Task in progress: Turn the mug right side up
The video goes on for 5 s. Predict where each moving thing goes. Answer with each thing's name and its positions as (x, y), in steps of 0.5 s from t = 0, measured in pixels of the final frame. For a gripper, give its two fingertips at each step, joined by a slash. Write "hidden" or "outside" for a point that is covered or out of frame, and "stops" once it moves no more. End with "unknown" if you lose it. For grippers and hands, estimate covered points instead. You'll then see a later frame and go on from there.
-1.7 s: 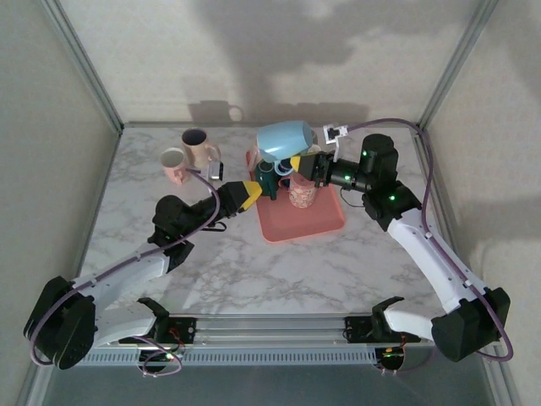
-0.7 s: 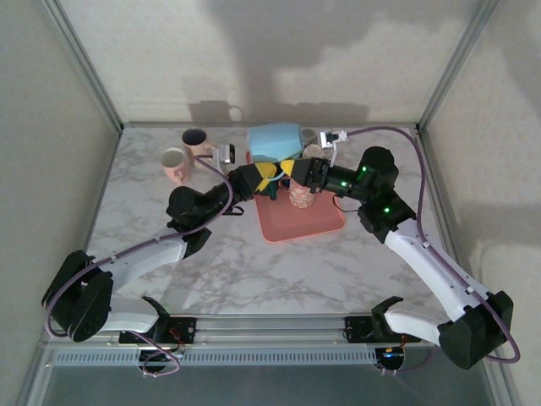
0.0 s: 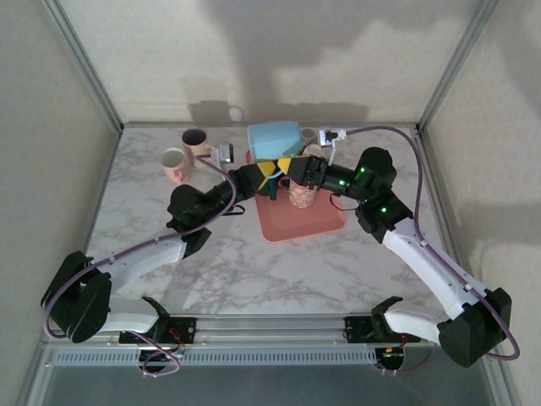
light blue mug: (276, 143) (273, 148) (254, 162) (222, 174) (206, 170) (203, 165) stops
robot's left gripper: (273, 165)/(273, 165) (267, 165)/(268, 165) (248, 181)/(251, 181) (221, 196)/(225, 195) (200, 196)/(204, 195) (202, 184)/(205, 183) (201, 184)/(204, 183) (197, 181)/(208, 179) (185, 181)/(199, 177) (183, 199)/(195, 194) (191, 204)/(201, 199)
robot's right gripper: (279, 162)/(283, 161) (289, 172)/(299, 172) (299, 183)/(314, 183) (298, 189)/(314, 190) (296, 188)/(313, 189) (293, 188)/(310, 188) (293, 189)/(310, 189) (294, 190)/(311, 190) (302, 187)/(318, 186) (270, 190)/(284, 187) (270, 187)/(280, 186)

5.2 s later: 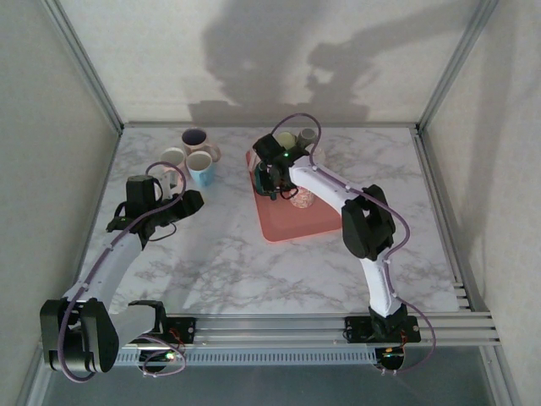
dark green mug: (266, 178) (265, 178) (265, 178) (267, 180) (262, 174) (256, 166) (250, 160) (245, 158) (243, 157) stops
robot's left gripper: (191, 203)/(202, 198) (191, 203)/(202, 198) (191, 202)/(202, 197) (192, 204)/(202, 199) (200, 212)/(206, 204) (218, 204)/(218, 196) (232, 198)/(228, 191) (239, 191)/(234, 184) (243, 187)/(238, 181) (242, 179)/(241, 177) (243, 179)/(242, 177)
robot's right gripper: (269, 188)/(278, 187) (269, 188)/(277, 187) (269, 186)/(273, 185) (271, 186)/(273, 186) (275, 189)/(277, 189) (266, 181)/(268, 181) (256, 173)/(258, 173) (251, 174)/(253, 175) (250, 172)/(251, 173) stops

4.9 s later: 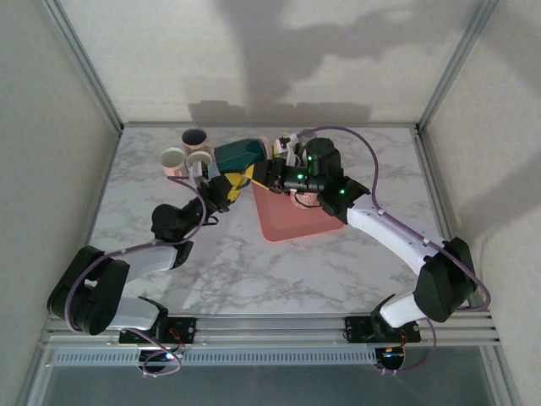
dark green mug: (240, 158) (240, 157) (243, 157) (223, 164) (186, 171) (169, 174) (152, 177) (151, 179) (151, 182) stops
robot's left gripper: (243, 178)/(241, 177) (241, 178)/(240, 177) (241, 176)/(242, 175) (220, 182)/(223, 181) (193, 192)/(198, 190) (165, 193)/(170, 191) (151, 200)/(155, 198) (154, 203)/(158, 201) (154, 200)/(160, 197) (146, 198)/(161, 191) (169, 189)/(195, 177)
robot's right gripper: (246, 174)/(249, 177) (262, 171)/(271, 175) (285, 186)/(300, 188) (287, 190)/(302, 191) (286, 191)/(302, 191) (286, 192)/(302, 192) (284, 195)/(299, 194) (277, 194)/(293, 193) (277, 195)/(292, 192) (280, 194)/(296, 192) (300, 186)/(318, 185)

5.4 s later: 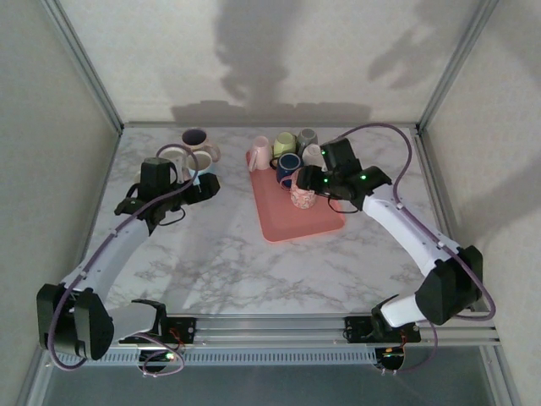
robot's left gripper: (191, 190)/(215, 182) (193, 187)/(218, 183) (196, 189)/(220, 186) (196, 191)/(220, 188) (196, 192)/(220, 189) (198, 194)/(221, 190) (199, 194)/(222, 190) (204, 197)/(226, 193) stops
robot's right gripper: (302, 180)/(319, 186) (291, 181)/(314, 201) (291, 175)/(312, 195) (293, 175)/(315, 190) (291, 188)/(314, 184) (290, 196)/(308, 186) (291, 189)/(314, 179) (295, 193)/(313, 199) (280, 200)/(293, 206) (280, 202)/(290, 207) (286, 205)/(292, 207)

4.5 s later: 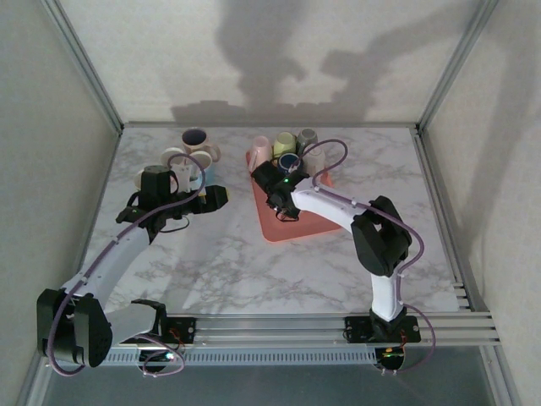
pink patterned mug: (294, 196) (294, 196) (294, 196) (295, 197) (296, 195) (292, 184) (277, 176) (265, 159) (262, 156) (258, 154) (256, 152)
robot's left gripper: (207, 197)/(227, 194) (207, 197)/(227, 194) (206, 197)/(227, 194) (206, 198)/(226, 194) (212, 201)/(228, 195) (225, 202)/(235, 195) (229, 195)/(235, 186) (237, 194)/(239, 186) (244, 194)/(245, 185) (249, 187)/(249, 178) (252, 178)/(250, 172)
robot's right gripper: (280, 202)/(290, 207) (286, 205)/(292, 207) (291, 207)/(298, 209) (297, 208)/(301, 209) (300, 211)/(304, 211) (298, 200)/(302, 200) (281, 192)/(285, 192) (268, 177)/(271, 178) (263, 173)/(265, 174) (261, 171)/(263, 172) (259, 169)/(261, 171)

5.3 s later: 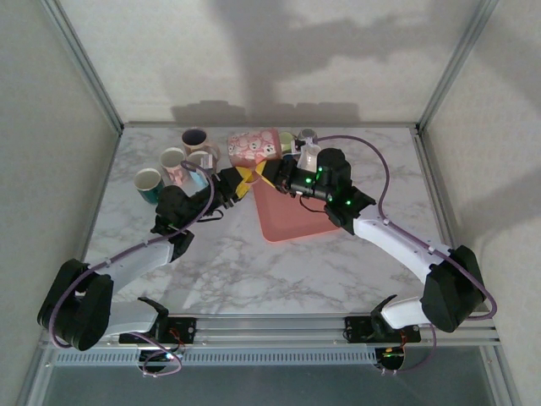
pink patterned mug: (254, 151) (255, 151) (254, 160) (242, 183) (233, 180) (228, 181) (231, 179) (233, 173) (234, 167) stops
robot's left gripper: (252, 176)/(250, 172) (252, 175)/(251, 173) (249, 172)/(249, 171) (250, 175)/(250, 175) (245, 182)/(246, 183) (243, 196)/(244, 197) (249, 197)/(250, 198) (249, 187)/(250, 187) (250, 179)/(250, 179) stops
robot's right gripper: (257, 169)/(258, 171) (256, 168)/(259, 171) (265, 171)/(275, 177) (276, 172)/(288, 177) (282, 176)/(296, 180) (288, 179)/(303, 182) (293, 177)/(308, 180) (295, 177)/(309, 182) (297, 177)/(311, 182) stops

